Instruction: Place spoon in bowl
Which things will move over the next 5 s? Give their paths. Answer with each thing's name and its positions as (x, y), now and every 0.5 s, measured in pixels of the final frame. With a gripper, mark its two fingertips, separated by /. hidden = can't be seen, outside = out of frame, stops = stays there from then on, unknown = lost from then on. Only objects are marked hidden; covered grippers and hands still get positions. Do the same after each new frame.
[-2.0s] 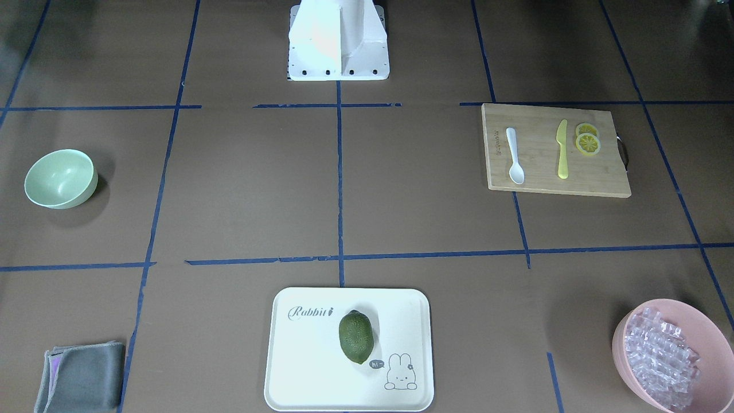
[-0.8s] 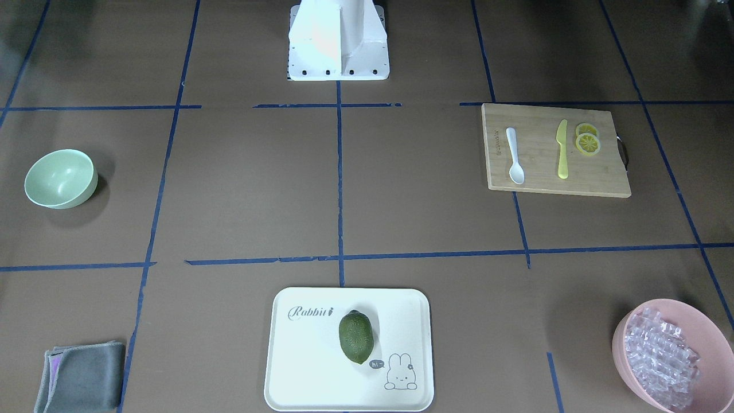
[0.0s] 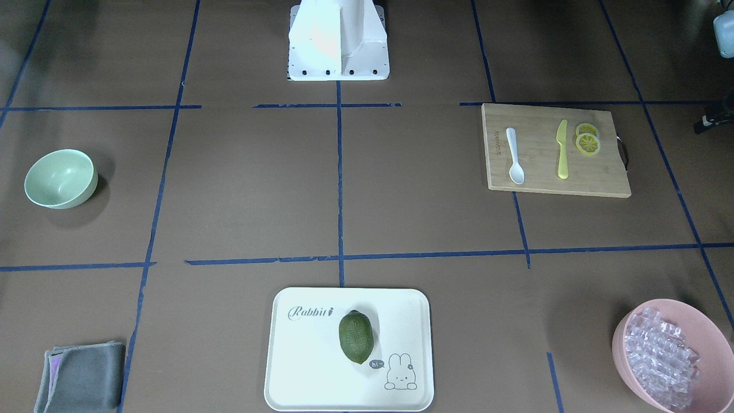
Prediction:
mint green bowl: (61, 179) (61, 179) (61, 179) (90, 177) (128, 175) (213, 173) (300, 172) (318, 175) (335, 179) (343, 180) (343, 180)
robot's left gripper: outside/(697, 129) (732, 138)/(693, 128) (730, 138)/(690, 127) (730, 137)/(690, 127) (730, 137)/(690, 127) (707, 138)/(667, 125) (664, 147)/(625, 132) (619, 155)/(580, 142) (575, 152)/(537, 142) (546, 155)/(508, 147) (541, 162)/(505, 155)
robot's right gripper: outside outside (38, 179)/outside (48, 183)/(25, 187) (71, 186)/(69, 186) (192, 176)/(190, 176) (297, 178)/(296, 179) (320, 180)/(319, 180) (318, 175)/(315, 175) (301, 160)/(280, 160) (239, 145)/(198, 142)

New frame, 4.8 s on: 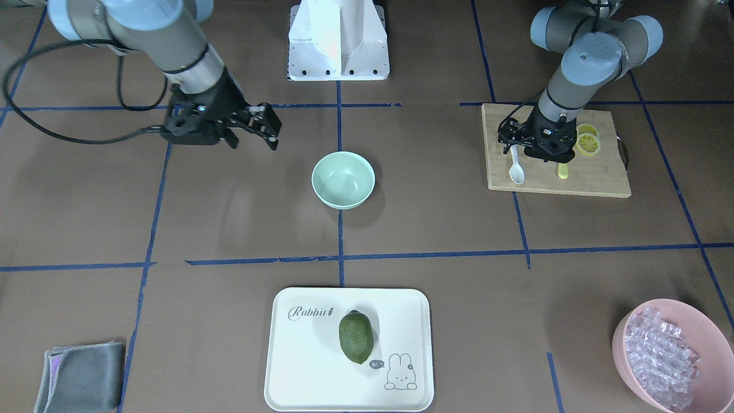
white plastic spoon: (515, 158) (515, 158) (515, 158) (514, 158) (514, 158) (473, 157) (422, 154) (374, 153) (341, 157) (337, 161) (340, 166)
robot's left gripper: (543, 159)/(506, 152) (536, 161)/(503, 155) (524, 159)/(509, 156) (524, 158)/(508, 156) (521, 157)/(508, 155) (509, 152)/(503, 150) (451, 154)/(445, 152) (373, 147)/(367, 145) (343, 153)/(336, 151) (342, 159)/(335, 157) (345, 164)/(338, 162)
robot's right gripper: (274, 146)/(238, 145) (201, 147)/(160, 144) (185, 150)/(143, 146) (183, 150)/(142, 146) (182, 150)/(140, 146) (180, 150)/(139, 146) (155, 155)/(113, 150) (136, 159)/(92, 156) stops

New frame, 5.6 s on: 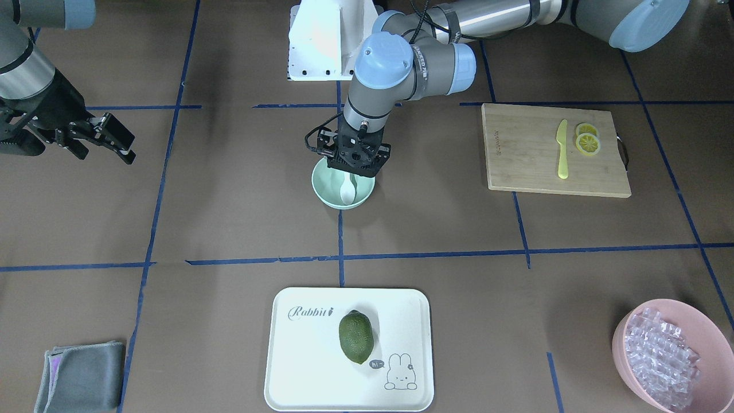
robot's left gripper: (360, 173)/(331, 166) (400, 190)/(367, 183) (548, 201)/(512, 192) outside/(693, 171) outside outside outside outside outside stops
robot's right gripper: (132, 160)/(88, 156) (81, 160)/(34, 159) outside outside outside outside outside stops

